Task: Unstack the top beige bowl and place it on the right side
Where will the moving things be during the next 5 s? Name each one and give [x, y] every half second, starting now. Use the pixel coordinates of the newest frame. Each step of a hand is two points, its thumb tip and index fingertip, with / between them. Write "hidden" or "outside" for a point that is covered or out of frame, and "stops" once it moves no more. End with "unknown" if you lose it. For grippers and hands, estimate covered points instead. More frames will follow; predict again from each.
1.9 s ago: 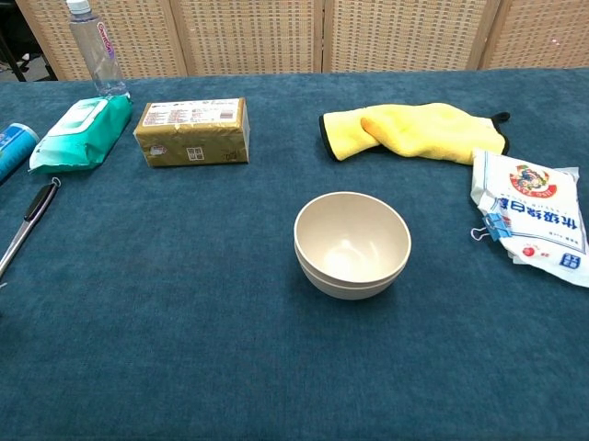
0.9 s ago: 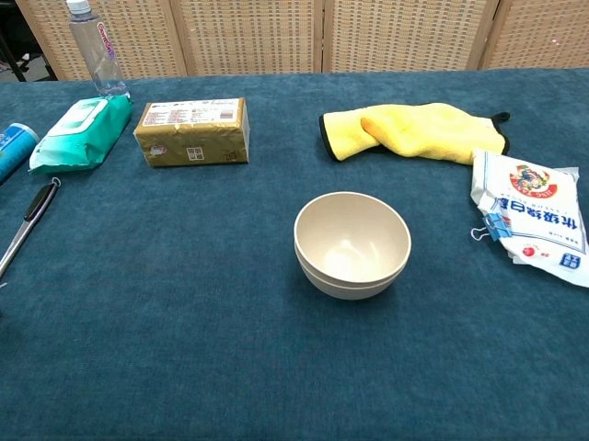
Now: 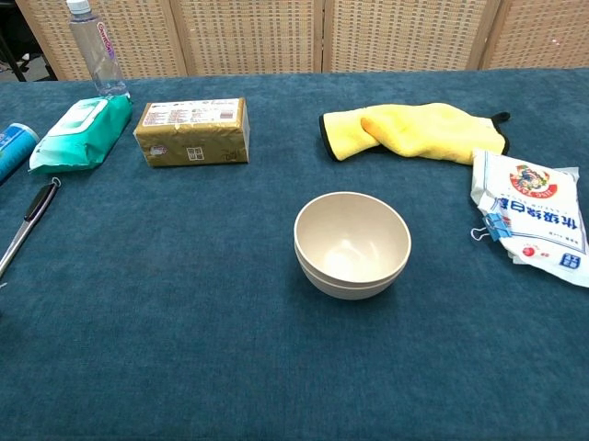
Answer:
silver and black robot hand: outside outside outside [587, 245]/[571, 221] [581, 249]/[563, 226] [556, 264]/[538, 242] [512, 268]/[496, 247] [462, 262]/[446, 242] [424, 264]/[410, 244] [417, 263]/[402, 243] [410, 268]/[396, 249]

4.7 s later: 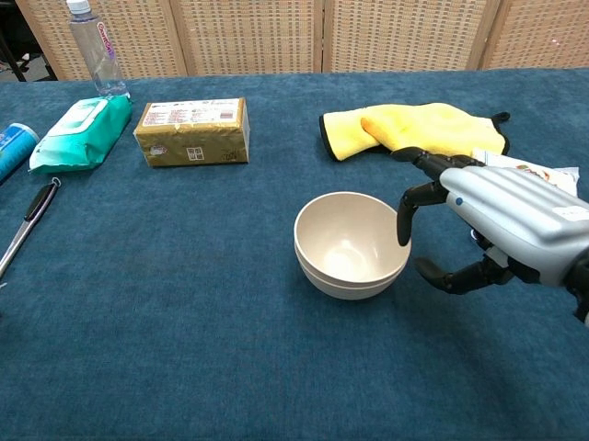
silver and black robot hand: [418, 263]/[403, 243] [405, 272]/[391, 253] [404, 279]/[390, 260] [403, 283]/[388, 264] [401, 280]/[388, 266] [398, 285]/[386, 272] [396, 275]/[386, 272] [399, 275]/[387, 274] [402, 275]/[389, 273] [400, 266]/[392, 263] [409, 247]/[400, 241]

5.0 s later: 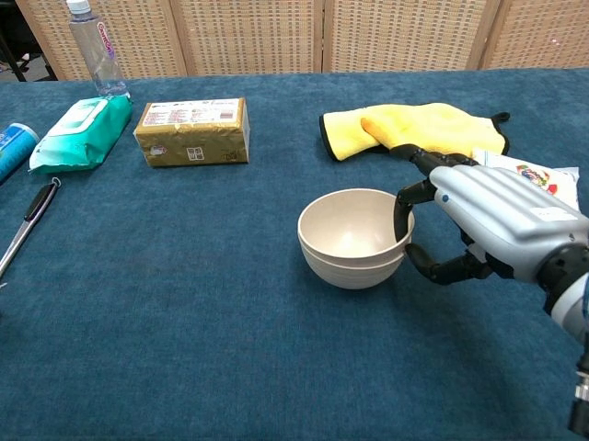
beige bowl: [355, 232] [372, 219] [379, 208] [383, 184] [401, 149] [459, 129] [497, 140] [524, 142] [566, 122] [582, 135] hidden
beige bowl: [354, 243] [366, 236] [365, 235] [354, 241] [350, 246] stops
silver and black robot hand: [409, 247]/[400, 241] [414, 240]/[409, 226] [416, 228]/[411, 213] [418, 207]/[413, 190] [436, 167]/[432, 149] [491, 149]/[488, 130] [529, 159]/[526, 139] [556, 160]/[553, 142] outside outside outside

